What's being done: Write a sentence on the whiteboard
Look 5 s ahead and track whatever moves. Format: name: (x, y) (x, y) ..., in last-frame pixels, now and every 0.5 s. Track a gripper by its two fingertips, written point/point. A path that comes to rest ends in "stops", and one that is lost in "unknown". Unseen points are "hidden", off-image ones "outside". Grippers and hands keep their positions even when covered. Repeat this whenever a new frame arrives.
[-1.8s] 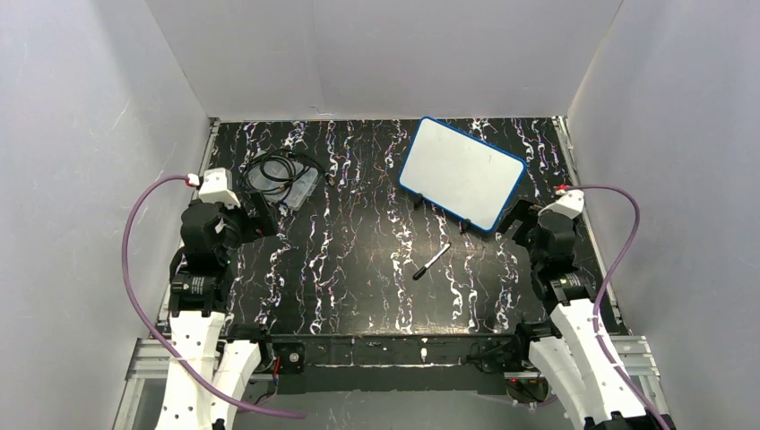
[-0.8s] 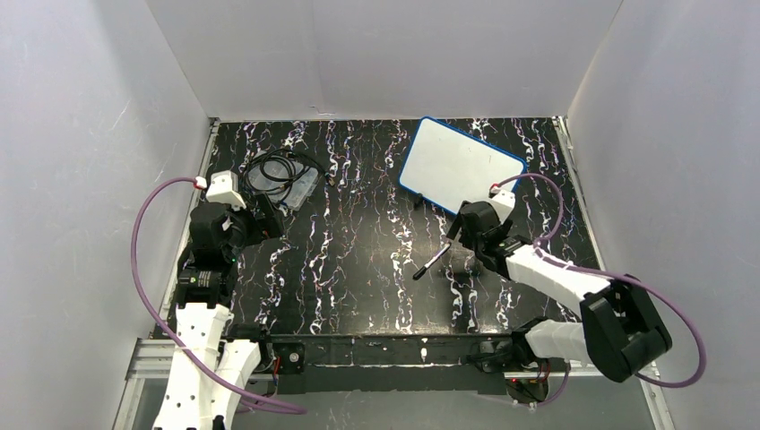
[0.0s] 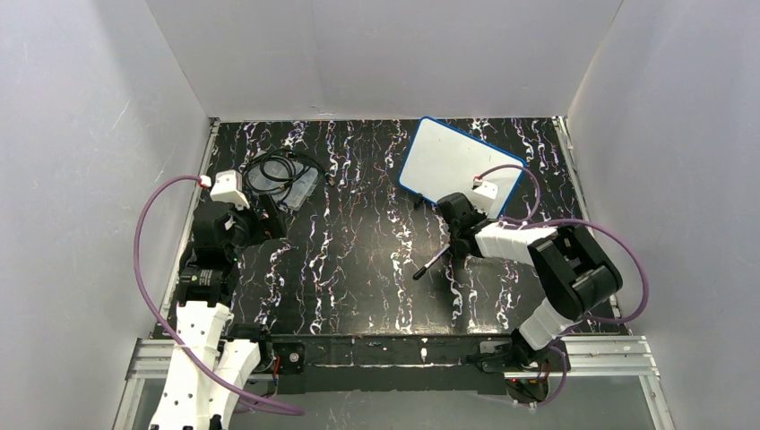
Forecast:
blue-framed whiteboard: (462, 173) (443, 175) (406, 192) (382, 207) stops
white marker pen: (432, 260) (432, 260) (432, 260) (432, 260) (432, 260) (432, 260) (432, 260) (434, 260) (433, 259) (422, 270) (414, 278)
black marker cap: (419, 273) (419, 273) (419, 273) (419, 273) (419, 273) hidden hidden hidden (414, 266) (400, 278) (390, 284)
robot's left gripper: (245, 216)/(283, 213) (246, 217)/(284, 213) (259, 212)/(295, 213) (276, 212)/(309, 218) (317, 228)/(345, 243) (390, 255)/(413, 277) (415, 268)/(425, 280) (416, 270)/(420, 274) (410, 273)/(412, 274) (395, 279)/(396, 282) (385, 284)/(385, 286)
robot's right gripper: (462, 223)/(468, 226) (460, 222)/(464, 223) (434, 229)/(437, 229) (413, 244)/(421, 241) (417, 242)/(446, 232) (470, 229)/(503, 233) (477, 229)/(508, 238) (480, 225)/(512, 234) (464, 234)/(493, 239) (434, 243)/(448, 239) (427, 266)/(432, 259)

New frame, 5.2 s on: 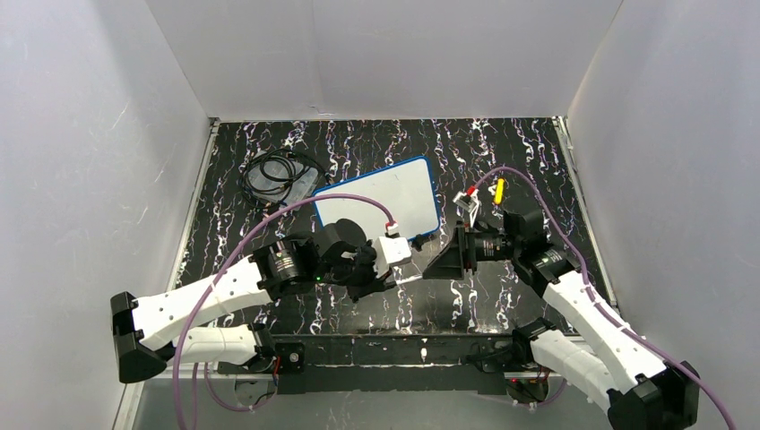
white marker pen: (413, 278) (413, 278) (414, 278) (414, 278) (417, 278) (420, 274) (432, 261) (451, 242) (459, 239) (458, 237) (432, 220)
black marker cap: (389, 284) (392, 283) (392, 283) (393, 284) (394, 286) hidden hidden hidden (387, 302) stops
robot's left gripper: (385, 282)/(386, 285) (387, 281)/(388, 283) (388, 279)/(389, 284) (392, 282)/(393, 286) (395, 284)/(396, 287) (379, 292)/(380, 295) (359, 298)/(361, 301) (367, 286)/(369, 288) (364, 285)/(377, 294) (358, 253)/(386, 274) (292, 199)/(325, 208)
robot's right gripper: (423, 273)/(427, 266) (416, 277)/(418, 272) (416, 273)/(416, 272) (416, 273)/(416, 272) (420, 274)/(420, 272) (428, 267)/(428, 265) (432, 258)/(433, 256) (452, 239)/(455, 238) (461, 238)/(464, 237) (458, 236)/(461, 235) (436, 220)/(438, 219)

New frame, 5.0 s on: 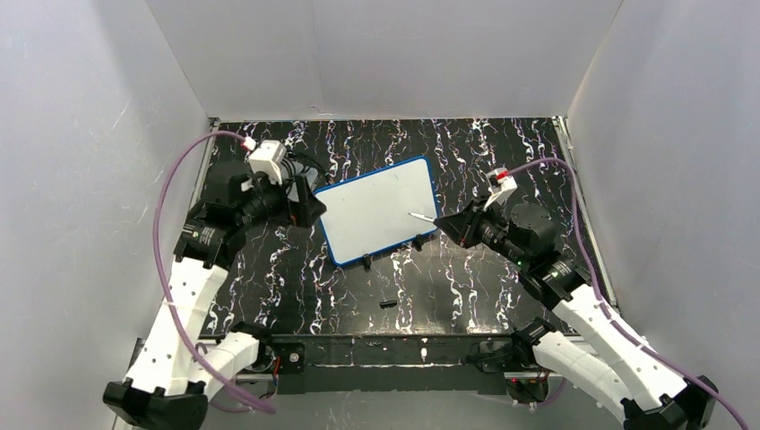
white marker pen: (431, 220) (387, 217) (363, 214) (355, 210) (348, 207) (347, 204) (346, 205) (347, 208) (349, 213) stops
robot's left gripper: (291, 199)/(324, 207) (304, 187)/(325, 191) (312, 194)/(325, 197) (315, 195)/(321, 196) stops
robot's right gripper: (435, 219)/(437, 219) (393, 217)/(395, 216) (366, 213)/(369, 212) (354, 207)/(357, 205) (350, 206)/(353, 205) (349, 204)/(352, 203) (350, 205)/(352, 204) (347, 206)/(350, 205) (349, 212)/(352, 210) (355, 214)/(358, 213) (350, 224)/(353, 223)

